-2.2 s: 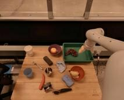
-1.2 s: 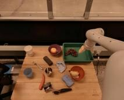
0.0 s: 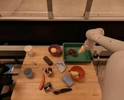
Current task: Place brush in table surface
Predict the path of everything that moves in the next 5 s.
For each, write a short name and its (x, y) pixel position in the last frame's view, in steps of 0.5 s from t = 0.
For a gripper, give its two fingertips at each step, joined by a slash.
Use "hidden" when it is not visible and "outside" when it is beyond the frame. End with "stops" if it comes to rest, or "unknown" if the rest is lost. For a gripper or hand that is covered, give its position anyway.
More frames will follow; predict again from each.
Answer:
robot's right gripper: (81, 52)/(93, 52) (76, 54)/(88, 52) (64, 56)/(74, 51) (57, 64)/(64, 55) (56, 66)/(62, 57) (52, 77)/(59, 66) (51, 85)/(59, 74) (49, 90)/(58, 79) (47, 93)/(57, 82) (48, 92)/(55, 85) (51, 89)/(52, 87)

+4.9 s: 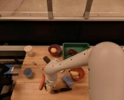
black-handled brush with metal head: (57, 89) (57, 88) (57, 84) (58, 77) (59, 70) (57, 69) (53, 71) (51, 75) (53, 79) (57, 81) (58, 80)
blue sponge: (68, 81) (68, 81) (68, 79) (69, 77) (70, 75) stops
red bowl: (77, 73) (77, 73) (78, 72) (79, 70) (81, 69) stops
pale yellow toy food: (75, 74) (75, 74) (75, 73) (77, 71) (78, 69) stops
robot's right gripper: (50, 90)/(53, 87) (51, 88)/(52, 87) (55, 82)/(55, 81) (60, 72)/(60, 71) (60, 67)/(61, 66) (54, 67)/(54, 66) (50, 69)/(51, 68) (48, 74)/(49, 73) (51, 78)/(51, 78) (52, 82)/(56, 77) (51, 83)/(59, 74)

